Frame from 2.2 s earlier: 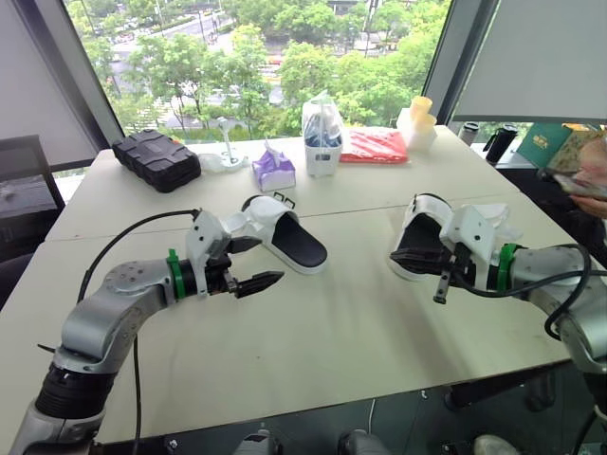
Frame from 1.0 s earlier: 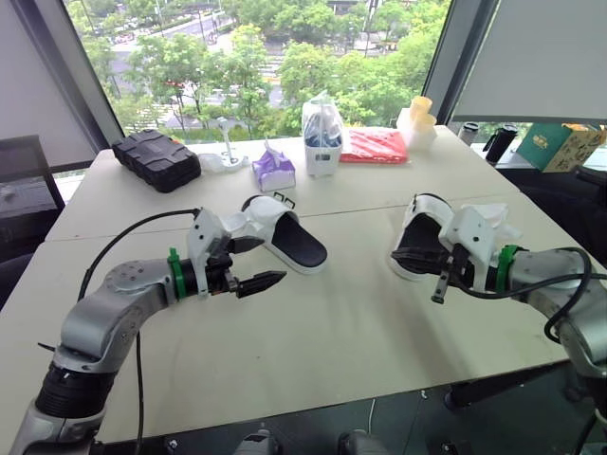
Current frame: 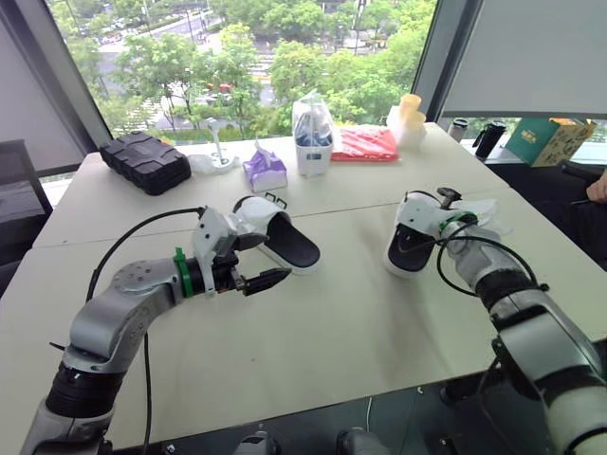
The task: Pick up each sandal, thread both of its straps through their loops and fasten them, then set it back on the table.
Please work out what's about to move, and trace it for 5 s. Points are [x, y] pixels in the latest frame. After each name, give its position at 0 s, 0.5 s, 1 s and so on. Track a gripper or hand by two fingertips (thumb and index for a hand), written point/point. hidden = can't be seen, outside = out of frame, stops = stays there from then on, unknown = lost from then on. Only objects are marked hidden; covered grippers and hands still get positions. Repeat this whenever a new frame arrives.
white sandal with black insole: [417, 233] [424, 232] [414, 237] [389, 285] [363, 322] [362, 325] [361, 327] [368, 329] stops
left gripper: [270, 237]/[292, 270] [270, 236]/[293, 269] [267, 236]/[291, 268] [264, 234]/[285, 265] [257, 232]/[281, 264] [271, 262]/[285, 293] [285, 291]/[289, 323] [303, 321]/[306, 326] [316, 328]/[317, 334] [324, 332]/[323, 338] [325, 331]/[324, 336]
right gripper: [415, 209]/[413, 224] [417, 209]/[414, 217] [396, 210]/[395, 218] [362, 262]/[365, 265] [337, 307]/[340, 308] [365, 312]/[361, 289] [394, 318]/[382, 269] [375, 304]/[382, 258] [364, 290]/[380, 257] [343, 260]/[357, 249] [327, 229]/[331, 232]
human hand: [587, 191]/[594, 201] [587, 190]/[594, 200] [585, 194]/[601, 209] [576, 192]/[592, 203] [577, 191]/[591, 203] [578, 191]/[593, 202] [579, 191]/[595, 201] [591, 199]/[605, 208] [594, 200]/[605, 207] [595, 200]/[605, 204] [596, 199]/[605, 202]

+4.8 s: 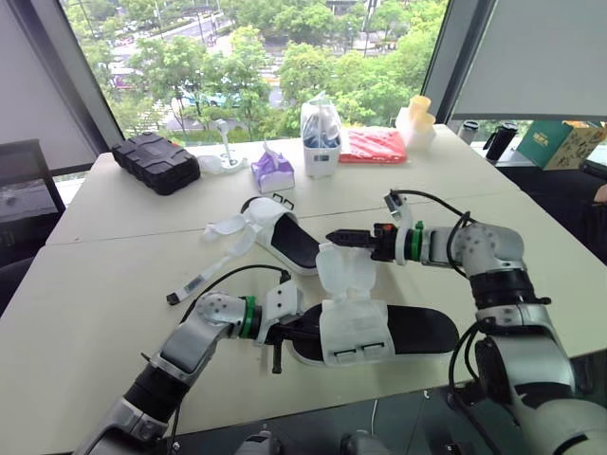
right gripper: [325, 236]/[329, 239] [331, 218]/[334, 221] [334, 265]/[337, 264] [359, 326]/[360, 308] [398, 369]/[395, 324] [438, 411]/[430, 339] [397, 424]/[391, 378] [379, 388]/[376, 361] [360, 351]/[361, 344] [357, 310]/[358, 307] [358, 300]/[360, 298]

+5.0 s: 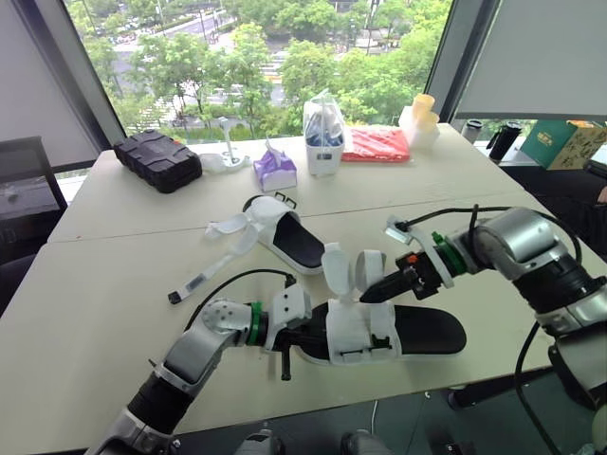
white sandal with black insole: [377, 328] [379, 331] [379, 332] [379, 332] [379, 332] [379, 332] [379, 332] [379, 330] [385, 337] [393, 347] [395, 347]
right gripper: [358, 300]/[360, 298] [355, 313]/[357, 310] [358, 333]/[360, 329] [393, 347]/[389, 319] [407, 383]/[404, 352] [373, 391]/[377, 363] [359, 380]/[362, 375] [378, 414]/[381, 409] [414, 453]/[415, 449] [414, 422]/[416, 420] [374, 350]/[376, 346]

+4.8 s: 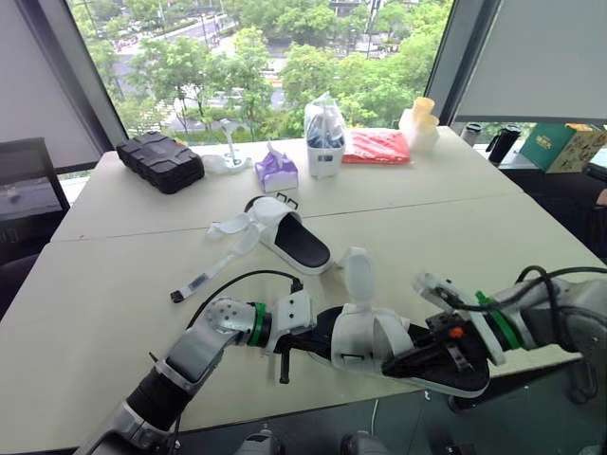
white sandal with black insole: [395, 347] [395, 347] [395, 347] [395, 347] [395, 347] [396, 348] [397, 349] [397, 349] [397, 350] [397, 335] [396, 332]
right gripper: [381, 372]/[383, 367] [363, 317]/[366, 314] [361, 289]/[364, 286] [366, 288]/[368, 283] [371, 287]/[373, 283] [377, 286]/[380, 282] [374, 296]/[377, 292] [371, 306]/[375, 301] [369, 312]/[373, 307] [379, 296]/[382, 293] [376, 298]/[379, 295]

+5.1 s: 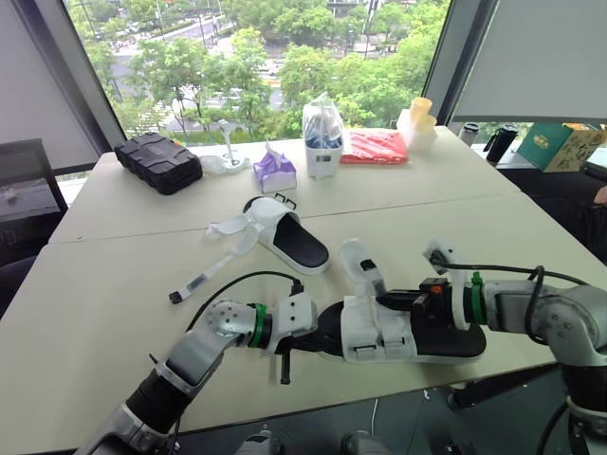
white sandal with black insole: [396, 332] [399, 328] [401, 325] [402, 325] [400, 325] [399, 326] [398, 320] [396, 318] stops
left gripper: [336, 342]/[335, 348] [336, 342]/[336, 348] [336, 341]/[337, 348] [338, 337]/[338, 344] [340, 327]/[341, 335] [342, 318]/[343, 325] [349, 314]/[350, 320] [350, 315]/[350, 322] stops
right gripper: [375, 300]/[377, 297] [373, 292]/[390, 286] [377, 285]/[403, 277] [390, 286]/[418, 274] [403, 296]/[431, 276] [417, 307]/[445, 279] [394, 300]/[405, 272] [396, 278]/[411, 249] [406, 252]/[427, 223] [396, 234]/[419, 209] [358, 228]/[373, 213]

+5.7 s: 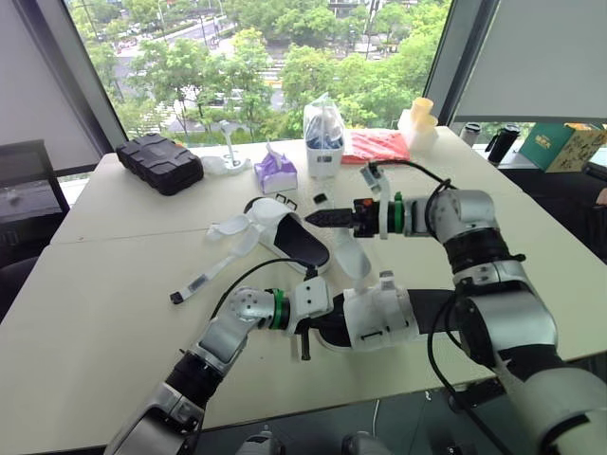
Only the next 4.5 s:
right gripper: [304, 219]/[308, 220] [312, 214]/[315, 216] [341, 264]/[342, 257] [358, 362]/[350, 329] [397, 404]/[382, 338] [382, 371]/[370, 313] [386, 391]/[368, 333] [399, 401]/[383, 345] [412, 410]/[399, 357] [413, 405]/[410, 360]

